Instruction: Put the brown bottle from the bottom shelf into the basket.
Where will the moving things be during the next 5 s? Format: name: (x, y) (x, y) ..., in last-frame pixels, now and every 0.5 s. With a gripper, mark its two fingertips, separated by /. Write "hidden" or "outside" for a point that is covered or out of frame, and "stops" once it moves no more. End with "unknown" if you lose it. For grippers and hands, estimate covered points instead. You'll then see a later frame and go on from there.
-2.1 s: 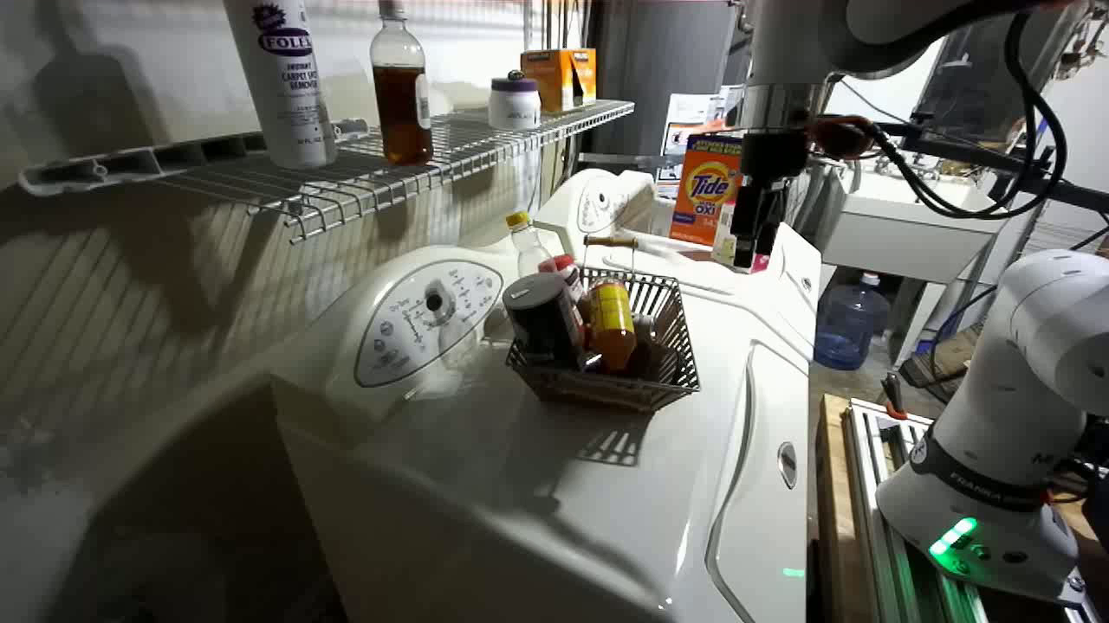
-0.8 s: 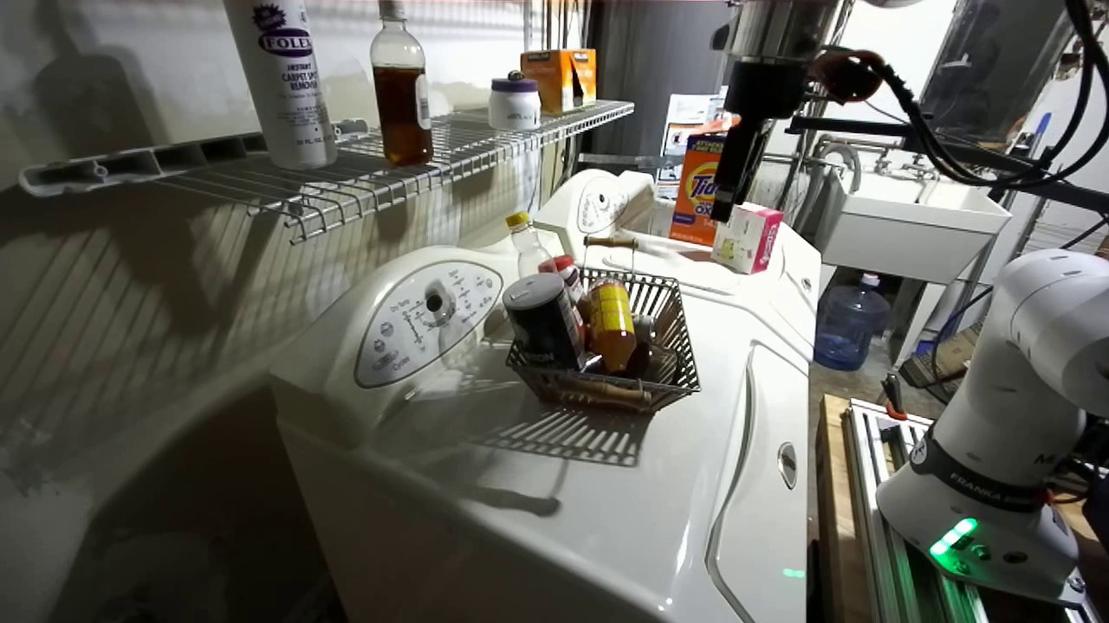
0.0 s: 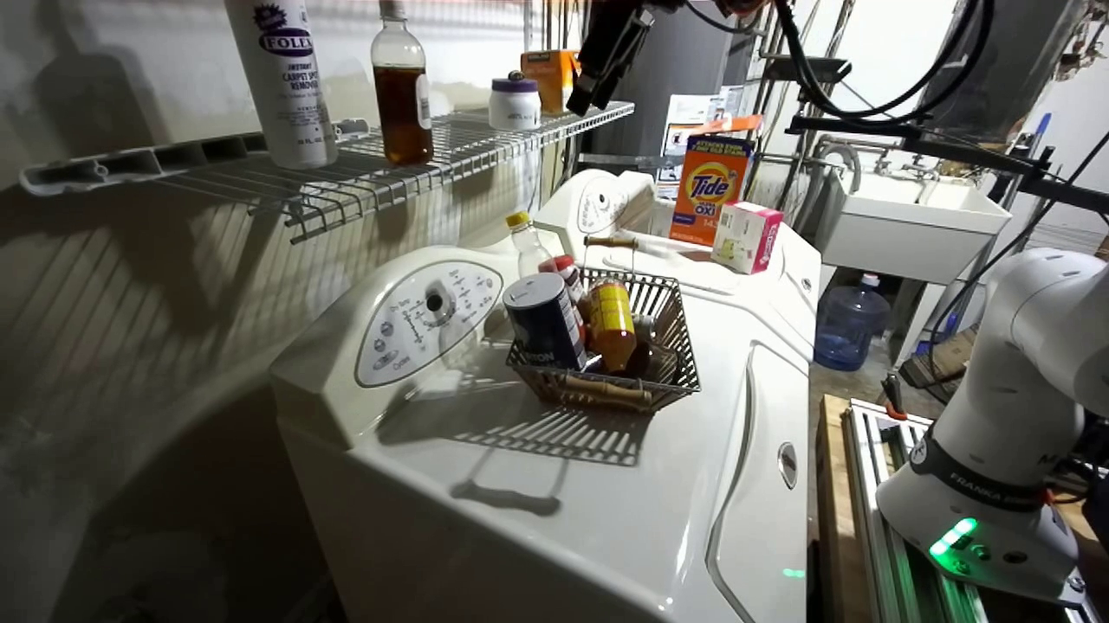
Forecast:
gripper: (598, 104)/(578, 110) (584, 101)/(562, 106) (546, 85)/(518, 85) (495, 79)/(463, 79) (457, 64)/(424, 64) (429, 56)/(395, 54) (415, 53)/(379, 51) (407, 57)/(370, 56) stops

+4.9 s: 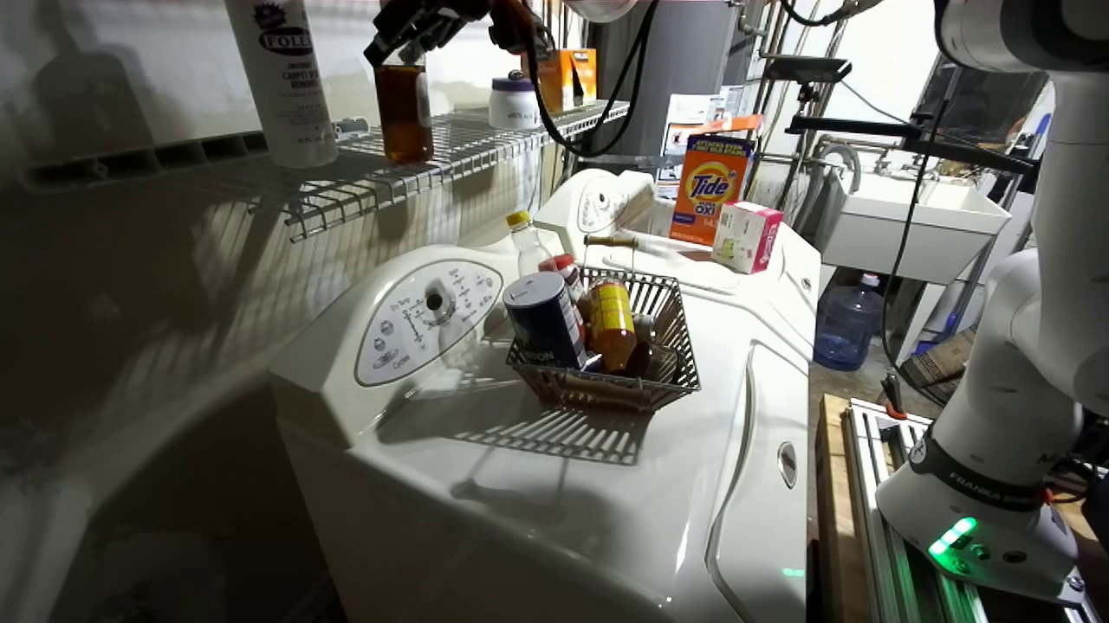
brown bottle: (402, 92) (405, 89) (410, 86) (431, 79) (474, 83) (534, 112) (575, 171) (605, 211) (616, 210) (627, 215) (638, 225)
gripper: (403, 59)/(371, 59) (396, 63)/(374, 64) (403, 58)/(380, 59) (418, 45)/(395, 45) (465, 47)/(444, 48) (525, 87)/(507, 91) (561, 150)/(545, 158) (591, 191)/(573, 198) (611, 191)/(589, 194) (630, 196)/(606, 198) (640, 205)/(615, 207)

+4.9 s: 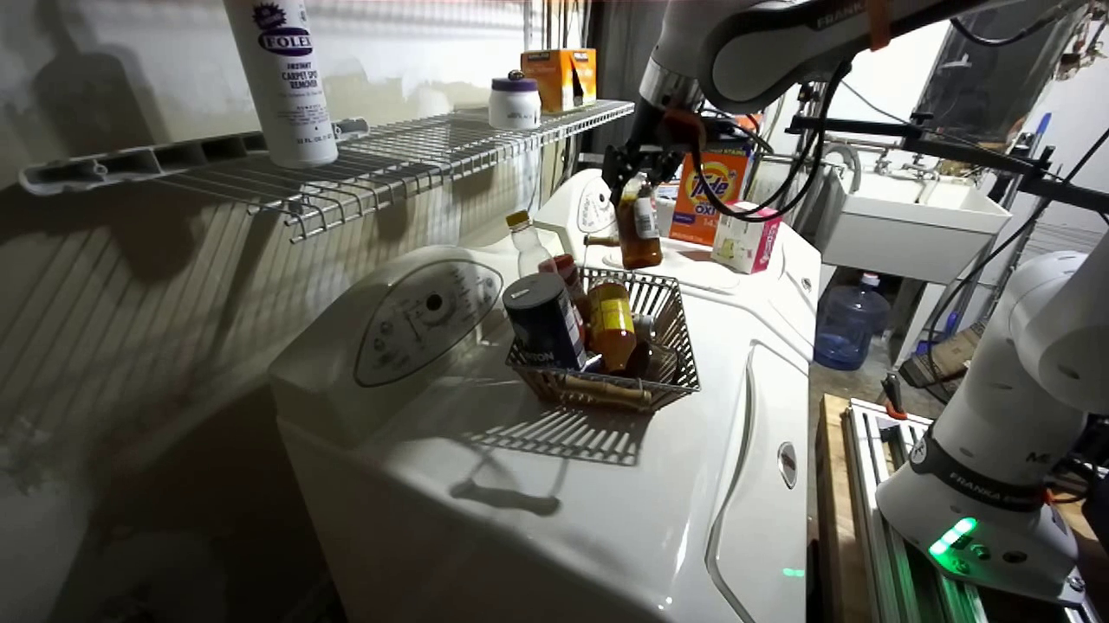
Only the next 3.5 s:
brown bottle: (636, 220) (643, 239) (640, 247) (641, 257) (641, 267) (635, 276) stops
gripper: (639, 201)/(614, 204) (646, 217)/(621, 219) (645, 222)/(620, 225) (646, 233)/(621, 237) (647, 235)/(617, 241) (650, 223)/(608, 230) (663, 212)/(620, 220) (692, 209)/(649, 222)

